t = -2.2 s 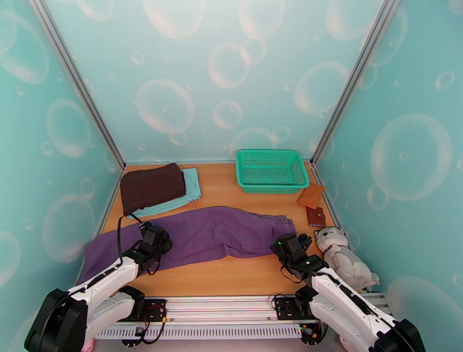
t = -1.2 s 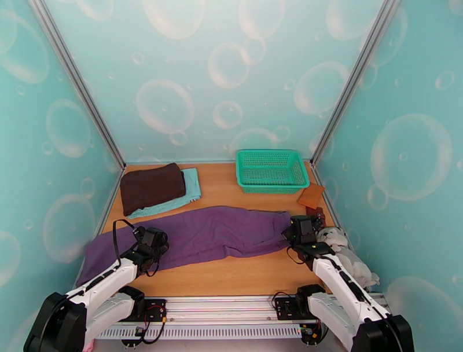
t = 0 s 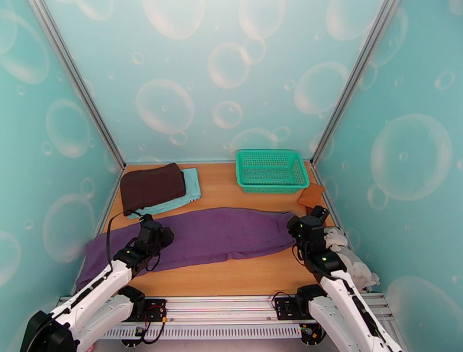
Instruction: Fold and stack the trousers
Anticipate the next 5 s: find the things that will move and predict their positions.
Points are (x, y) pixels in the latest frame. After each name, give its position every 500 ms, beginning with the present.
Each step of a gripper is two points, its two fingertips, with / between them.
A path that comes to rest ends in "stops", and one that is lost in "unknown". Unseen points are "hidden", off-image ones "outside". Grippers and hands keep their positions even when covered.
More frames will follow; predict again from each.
purple trousers: (192, 238) (192, 239) (192, 239) (192, 239) (192, 239) (193, 239) (194, 242) (195, 243) (199, 242) (203, 242) (209, 240)
left gripper: (171, 240)/(165, 233) (216, 251)/(213, 246) (221, 262)/(219, 254) (224, 259)/(223, 253) (226, 254)/(225, 251) (227, 254)/(225, 251) (227, 262)/(225, 259) (222, 263)/(218, 256) (215, 251)/(212, 246) (208, 239)/(206, 235) (191, 229)/(188, 225)
right gripper: (288, 227)/(292, 219) (255, 232)/(258, 225) (258, 245)/(260, 238) (258, 245)/(260, 238) (257, 245)/(260, 238) (257, 244)/(260, 237) (258, 240)/(261, 233) (252, 230)/(255, 222) (247, 226)/(249, 219) (242, 223)/(244, 216) (242, 224)/(244, 217)

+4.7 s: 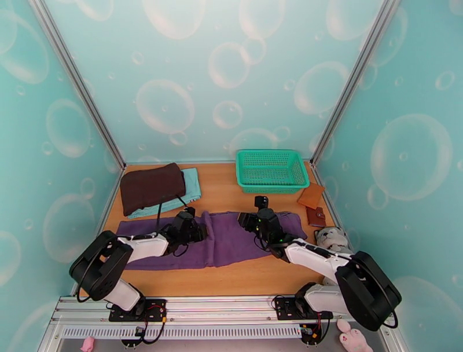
purple trousers: (205, 241) (212, 240) stops
left gripper: (205, 235)/(203, 230) (182, 225)/(177, 221) (160, 221)/(154, 216) (140, 223)/(134, 219) (135, 223)/(130, 219) (134, 222)/(129, 218) (136, 223)/(130, 219) (139, 226)/(133, 221) (140, 226)/(134, 221) (138, 224)/(132, 219) (136, 223)/(130, 216)
right gripper: (239, 222)/(242, 215) (243, 225)/(245, 219) (244, 227)/(246, 220) (241, 226)/(242, 219) (240, 226)/(241, 219) (240, 227)/(241, 220) (239, 227)/(241, 221) (238, 228)/(240, 221) (235, 230)/(236, 223) (229, 236)/(229, 228) (223, 242)/(222, 234)

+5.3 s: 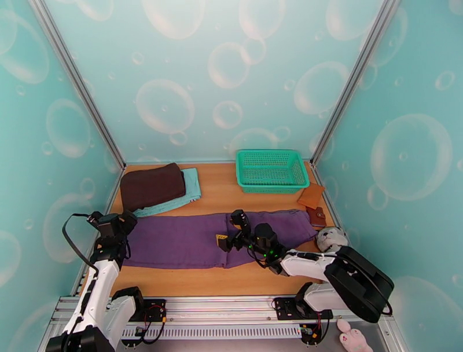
left gripper: (135, 222)/(129, 215) (134, 237)/(130, 228) (131, 245)/(129, 238) (128, 245)/(127, 239) (126, 241)/(125, 236) (125, 237)/(124, 233) (125, 235)/(124, 231) (125, 234)/(123, 231) (124, 236)/(122, 231) (128, 238)/(126, 231) (134, 236)/(136, 227)
right gripper: (220, 246)/(218, 237) (193, 253)/(191, 245) (177, 261)/(178, 254) (174, 265)/(176, 258) (174, 265)/(176, 259) (174, 266)/(176, 261) (175, 267)/(177, 262) (175, 269)/(177, 265) (176, 275)/(178, 270) (186, 267)/(189, 259) (203, 242)/(208, 231)

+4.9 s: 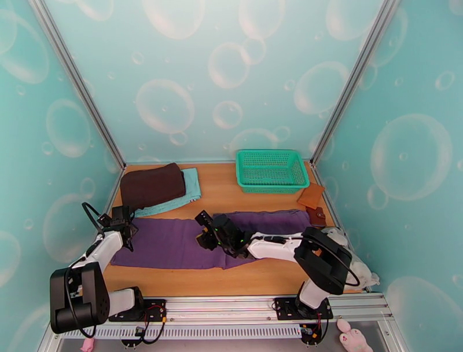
purple trousers: (213, 241) (213, 241) (213, 241) (213, 241) (213, 241) (215, 242) (201, 239) (193, 241) (202, 241) (208, 240) (212, 240)
left gripper: (134, 235)/(134, 226) (135, 241)/(142, 229) (135, 241)/(144, 229) (127, 242)/(143, 226) (127, 239)/(139, 228) (135, 232)/(140, 227) (112, 222)/(115, 218) (102, 228)/(106, 224) (131, 229)/(134, 225) (156, 228)/(157, 224) (178, 227)/(177, 221)
right gripper: (199, 243)/(203, 232) (215, 238)/(222, 227) (220, 233)/(228, 223) (224, 230)/(233, 220) (226, 229)/(235, 219) (228, 228)/(237, 219) (233, 226)/(242, 217) stops

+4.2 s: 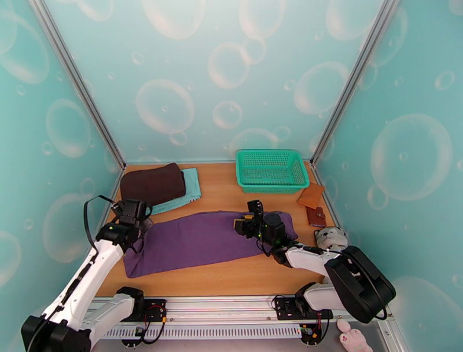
purple trousers: (205, 240) (210, 240) (214, 239) (218, 239) stops
left gripper: (143, 229)/(145, 225) (165, 228)/(165, 223) (186, 226)/(185, 220) (208, 225)/(205, 218) (187, 236)/(183, 229) (183, 239)/(179, 232) (181, 241)/(177, 234) (180, 242)/(176, 235) (177, 243)/(173, 236) (174, 244)/(169, 237) (171, 243)/(166, 236)
right gripper: (234, 225)/(243, 217) (234, 225)/(243, 217) (233, 225)/(243, 217) (233, 225)/(242, 217) (213, 245)/(220, 238) (206, 257)/(213, 251) (206, 257)/(212, 252) (208, 257)/(211, 253) (208, 257)/(211, 253) (209, 256)/(211, 253) (213, 253)/(215, 249)

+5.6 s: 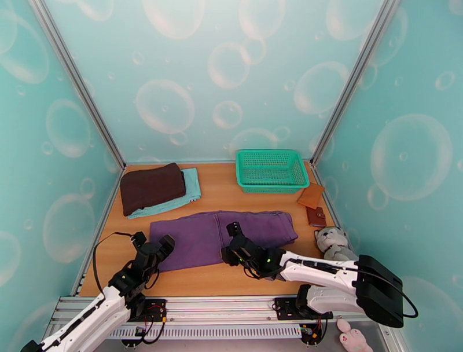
purple trousers: (218, 239) (218, 239) (218, 239) (218, 239) (218, 239) (218, 239) (218, 239) (218, 239) (216, 236) (196, 232) (186, 231)
left gripper: (173, 243)/(168, 236) (186, 229)/(182, 223) (183, 227)/(179, 221) (178, 226)/(175, 220) (173, 228)/(169, 221) (165, 236)/(160, 228) (162, 242)/(157, 235) (159, 247)/(156, 243) (157, 236)/(154, 232) (146, 221)/(143, 217) (139, 216)/(136, 213)
right gripper: (222, 256)/(225, 250) (215, 224)/(218, 218) (217, 225)/(220, 218) (219, 227)/(223, 221) (226, 222)/(232, 216) (225, 220)/(232, 215) (225, 221)/(232, 215) (226, 222)/(232, 216) (229, 220)/(236, 215) (233, 219)/(239, 213) (224, 221)/(229, 216)

